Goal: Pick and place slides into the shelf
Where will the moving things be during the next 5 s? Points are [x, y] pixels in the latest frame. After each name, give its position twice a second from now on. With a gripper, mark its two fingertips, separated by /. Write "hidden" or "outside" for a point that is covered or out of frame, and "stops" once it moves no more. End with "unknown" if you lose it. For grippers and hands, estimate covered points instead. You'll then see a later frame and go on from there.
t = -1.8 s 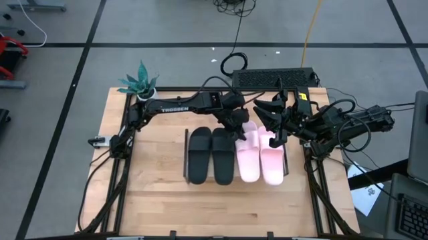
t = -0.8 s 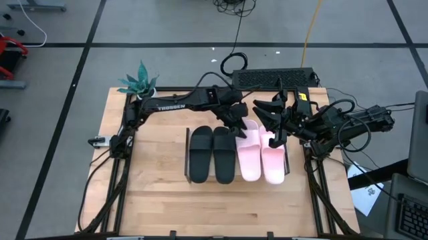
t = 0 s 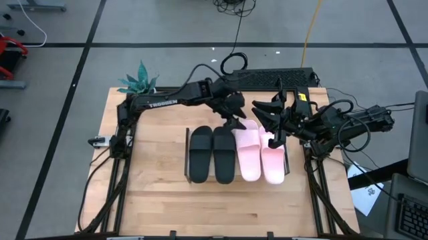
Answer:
robot's left gripper: [246, 118]/[246, 129] [243, 143]/[242, 157] [254, 153]/[254, 168] [257, 155]/[261, 169] [255, 158]/[259, 171] [250, 160]/[253, 173] [250, 162]/[254, 175] [251, 155]/[256, 168] [250, 118]/[255, 133] [246, 108]/[251, 121] [246, 115]/[250, 127]
robot's right gripper: [253, 107]/[254, 102] [262, 101]/[262, 95] [280, 91]/[280, 85] [284, 92]/[284, 87] [280, 95]/[280, 89] [278, 96]/[278, 90] [278, 96]/[278, 90] [278, 96]/[278, 90] [283, 94]/[283, 89] [279, 96]/[279, 90] [274, 99]/[274, 93]

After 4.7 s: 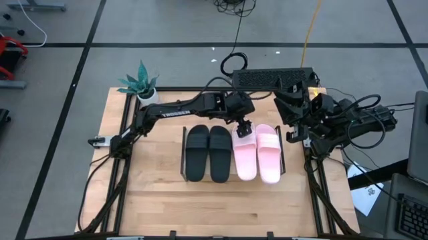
pink slide sandal: [245, 149] [245, 152] [245, 155] [245, 157] [245, 160] stops
pink slide sandal: [268, 153] [268, 157] [269, 160] [269, 162] [269, 167] stops
robot's left gripper: [247, 109]/[251, 122] [247, 119]/[251, 131] [248, 112]/[253, 126] [253, 133]/[256, 147] [252, 143]/[254, 157] [252, 137]/[255, 152] [235, 115]/[241, 130] [172, 95]/[181, 108] [149, 114]/[158, 126] [160, 141]/[166, 151] [154, 137]/[159, 147]
robot's right gripper: [276, 98]/[276, 92] [273, 99]/[273, 93] [274, 98]/[275, 92] [279, 95]/[279, 89] [279, 95]/[279, 89] [279, 95]/[279, 89] [277, 100]/[277, 95] [289, 105]/[289, 100] [305, 119]/[303, 115] [283, 140]/[281, 135] [289, 140]/[288, 136]

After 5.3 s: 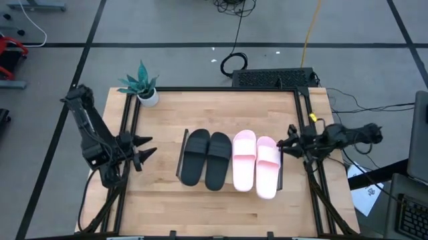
robot's left gripper: [153, 139]/[158, 149] [154, 142]/[157, 152] [153, 140]/[157, 150] [152, 136]/[157, 145] [151, 134]/[157, 144] [154, 134]/[159, 143] [151, 128]/[159, 136] [151, 127]/[159, 135] [151, 122]/[160, 130] [157, 113]/[166, 120] [161, 114]/[166, 125]
robot's right gripper: [280, 149]/[278, 146] [277, 147]/[276, 143] [278, 122]/[280, 119] [283, 109]/[286, 108] [279, 107]/[282, 105] stops

